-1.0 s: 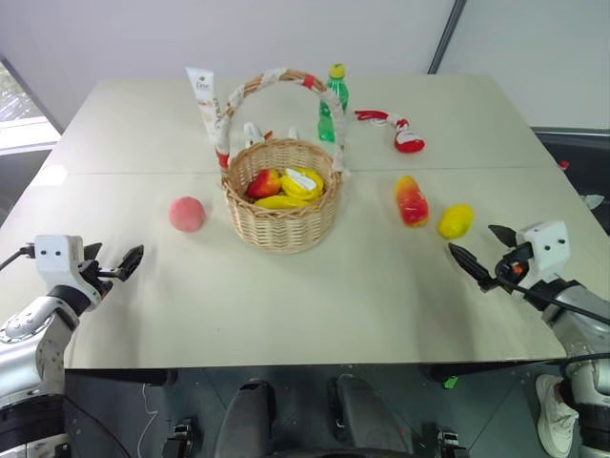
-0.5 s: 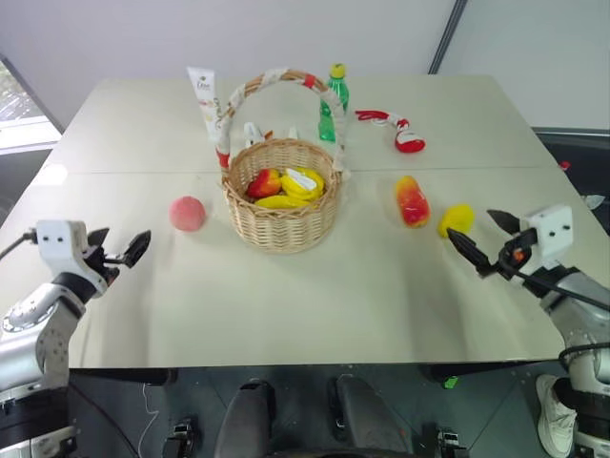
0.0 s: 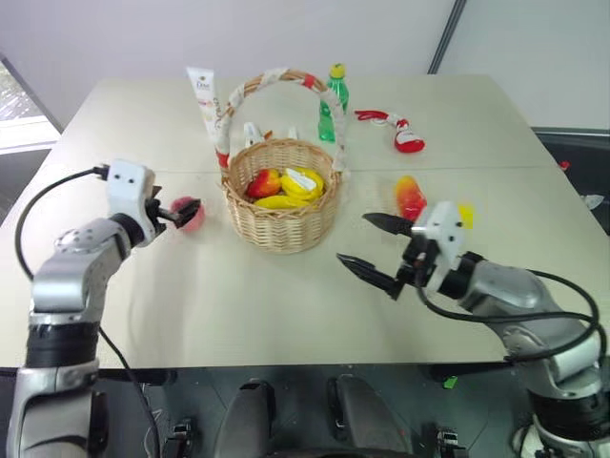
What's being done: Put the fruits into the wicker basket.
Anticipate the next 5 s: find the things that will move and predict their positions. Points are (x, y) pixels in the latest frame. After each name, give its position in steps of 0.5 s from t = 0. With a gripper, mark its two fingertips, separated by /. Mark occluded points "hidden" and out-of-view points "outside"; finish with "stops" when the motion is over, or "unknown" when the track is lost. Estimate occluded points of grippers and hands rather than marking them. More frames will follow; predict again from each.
pink peach: (187, 214) (190, 214) (210, 163) (264, 180) (285, 216) (285, 216) (285, 216) hidden hidden hidden hidden
red-yellow mango: (411, 201) (411, 201) (411, 201) (410, 201) (404, 199) (383, 195) (362, 191) (307, 184) (292, 183) (280, 182) (280, 182)
yellow lemon: (456, 220) (456, 220) (456, 220) (454, 220) (451, 219) hidden hidden hidden hidden (479, 221) (475, 214)
left gripper: (162, 187)/(200, 199) (179, 205)/(208, 218) (195, 152)/(231, 171) (251, 143)/(286, 167) (270, 148)/(302, 175) (231, 157)/(264, 182) (192, 167)/(225, 189) (220, 186)/(251, 214) (281, 199)/(308, 237) (332, 211)/(355, 257) (312, 208)/(335, 251)
right gripper: (336, 255)/(362, 216) (300, 267)/(323, 221) (295, 258)/(318, 209) (337, 225)/(362, 194) (388, 192)/(415, 181) (368, 200)/(391, 181) (349, 209)/(368, 181) (340, 213)/(364, 185) (397, 221)/(426, 198) (457, 233)/(486, 212) (459, 222)/(481, 204)

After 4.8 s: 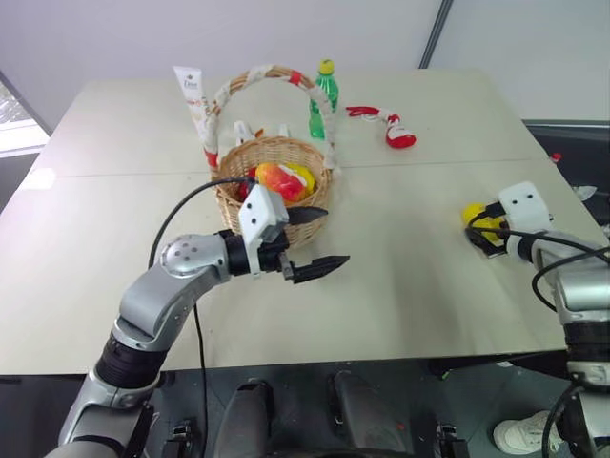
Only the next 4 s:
red-yellow mango: (280, 182) (280, 182) (280, 182) (280, 182) (280, 182) (282, 179) (394, 152) (465, 155) (456, 156)
yellow lemon: (482, 221) (463, 203) (275, 163) (284, 163) (293, 163) (298, 158) (429, 135) (501, 153) (494, 156)
wicker basket: (273, 179) (273, 179) (273, 179) (273, 179) (273, 179) (275, 174) (404, 145) (475, 150) (469, 148)
left gripper: (329, 212)/(350, 257) (288, 202)/(312, 243) (214, 199)/(242, 230) (224, 196)/(253, 227) (233, 193)/(263, 224) (235, 194)/(263, 225) (244, 190)/(272, 221) (254, 186)/(280, 217) (206, 204)/(236, 221)
right gripper: (465, 230)/(485, 210) (450, 211)/(474, 196) (264, 177)/(291, 160) (292, 177)/(323, 156) (320, 177)/(355, 152) (319, 150)/(338, 144) (452, 148)/(465, 134) (517, 158)/(526, 146) (476, 200)/(523, 190)

